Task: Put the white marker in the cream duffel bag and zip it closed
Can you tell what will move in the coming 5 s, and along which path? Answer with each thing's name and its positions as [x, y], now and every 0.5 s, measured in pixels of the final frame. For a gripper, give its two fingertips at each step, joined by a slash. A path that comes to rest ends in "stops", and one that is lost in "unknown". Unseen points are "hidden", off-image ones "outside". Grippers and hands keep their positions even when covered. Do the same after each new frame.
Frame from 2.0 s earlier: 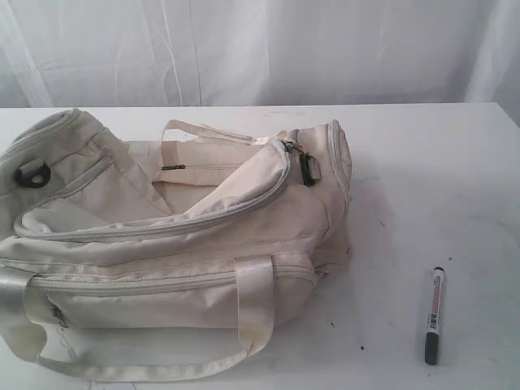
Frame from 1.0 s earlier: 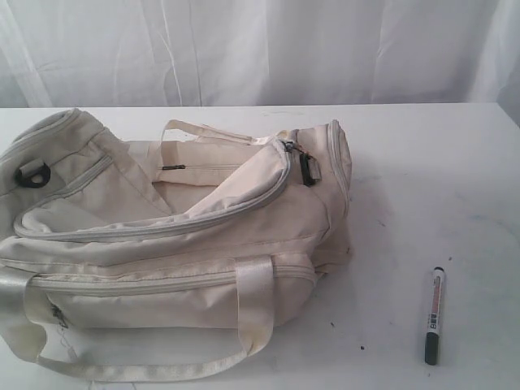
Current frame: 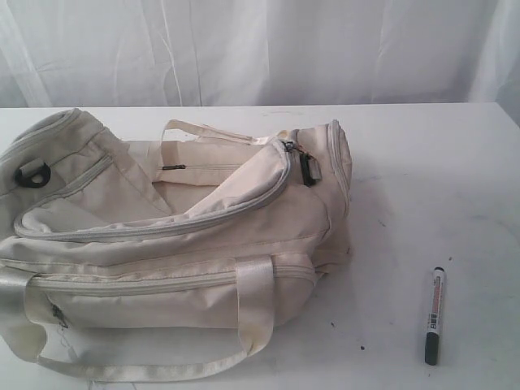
robot's left gripper: outside outside outside outside outside outside [62, 185]/[74, 183] [156, 135]/[175, 141] [241, 79]/[273, 92] [239, 90]/[271, 102] [232, 57]/[265, 65]
robot's right gripper: outside outside [436, 209]/[440, 209] [422, 204]/[429, 205] [392, 214]/[399, 215] [391, 209]/[398, 209] [379, 220]/[399, 220] [357, 172]/[378, 172] [329, 143]/[348, 144] [317, 145]/[344, 148] [313, 153]/[340, 154]

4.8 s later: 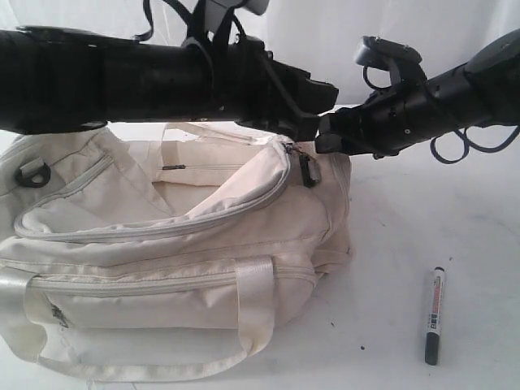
robot's left gripper: [234, 36]/[268, 45] [230, 63]/[264, 71] [193, 71]/[228, 77] [218, 68]/[253, 68] [217, 45]/[253, 44] [227, 54]/[256, 80] [234, 59]/[262, 87] [235, 60]/[238, 64] [229, 33]/[233, 36] [235, 79]/[238, 82] [213, 117]/[216, 120]
robot's right gripper: [314, 148]/[342, 150] [318, 154]/[341, 154] [320, 160]/[332, 160] [331, 160]/[334, 160] [326, 118]/[327, 119] [325, 111]/[327, 112] [324, 111]/[326, 112] [323, 108]/[324, 109] stops

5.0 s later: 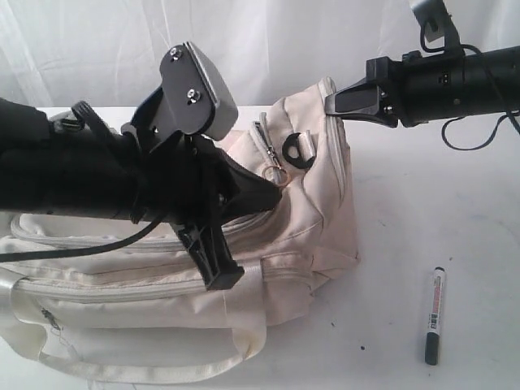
cream duffel bag: [171, 228] [171, 228] [171, 228] [171, 227] [171, 226] [172, 226] [174, 226] [176, 228] [177, 229] [177, 233] [177, 237]
robot's left gripper: [213, 117]/[216, 120] [201, 75]/[228, 114] [223, 82]/[242, 125] [215, 84]/[225, 105] [216, 89]/[218, 94] [202, 87]/[206, 91] [204, 108]/[209, 112] [215, 117]/[220, 121] [209, 116]/[214, 121] stops
robot's right gripper: [325, 106]/[326, 107] [325, 106]/[327, 107] [325, 106]/[327, 107] [325, 104]/[327, 105] [325, 101]/[327, 102] [325, 101]/[327, 102] [328, 101]/[330, 102] [329, 102]/[331, 103] [329, 110]/[330, 111] [324, 125]/[331, 129] [316, 138]/[332, 146]

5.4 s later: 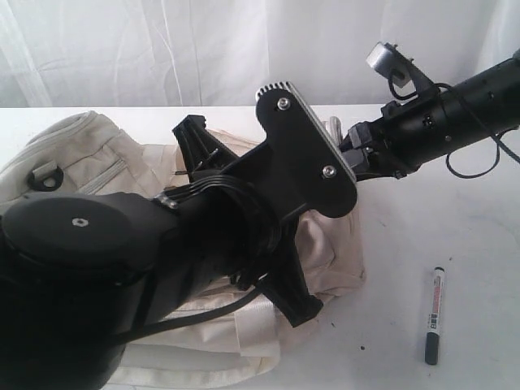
robot's left gripper: [207, 116]/[212, 120] [207, 116]/[212, 120] [205, 116]/[210, 120] [196, 201]/[201, 206] [168, 189]/[173, 194] [161, 214]/[166, 219] stops
robot's right gripper: [315, 176]/[334, 179] [303, 187]/[317, 188] [308, 180]/[311, 180] [308, 167]/[311, 168] [308, 167]/[311, 167] [308, 167]/[311, 168] [298, 155]/[322, 155] [279, 131]/[306, 132] [268, 169]/[301, 167] [249, 206]/[284, 202] [259, 221]/[276, 219]

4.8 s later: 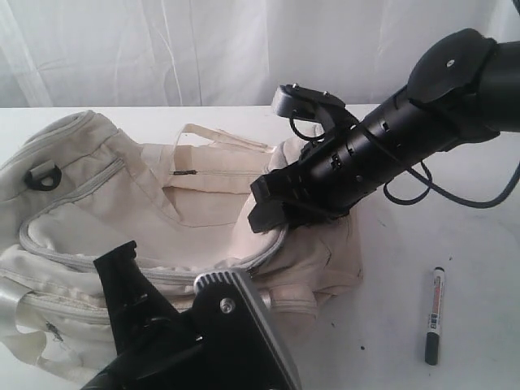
cream duffel bag: [174, 241] [174, 241] [179, 242] [187, 242] [206, 242] [207, 241] [195, 245] [199, 249] stops
robot's left gripper: [163, 216]/[169, 221] [152, 205]/[158, 210] [68, 206]/[74, 210] outside outside outside outside outside outside outside outside
robot's right gripper: [250, 225]/[283, 222] [268, 213]/[270, 212] [292, 184]/[294, 184] [302, 169]/[304, 169] [338, 152]/[340, 152] [340, 151]/[342, 151] [315, 153]/[320, 152] [308, 160]/[331, 143] [255, 183]/[273, 148] [178, 241]/[197, 197] [130, 269]/[149, 220]

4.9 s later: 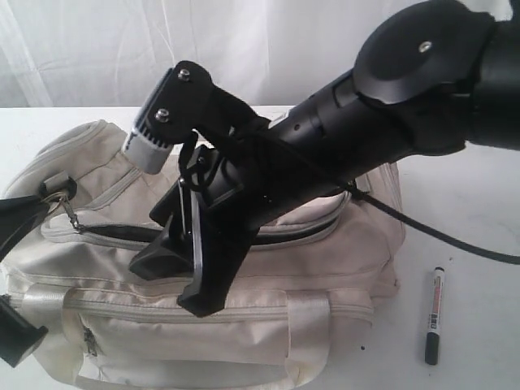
cream duffel bag: [199, 250] [199, 250] [199, 250] [199, 250] [199, 251] [212, 252] [223, 253] [226, 253] [224, 253] [223, 255] [224, 262]
robot's right gripper: [137, 270]/[155, 221] [118, 262]/[136, 217] [119, 259]/[132, 227] [125, 244]/[127, 238] [126, 245]/[128, 240] [143, 245]/[145, 239] [164, 245]/[166, 240] [170, 243]/[171, 238] [168, 240]/[170, 235] [159, 245]/[164, 235] [151, 262]/[166, 229]

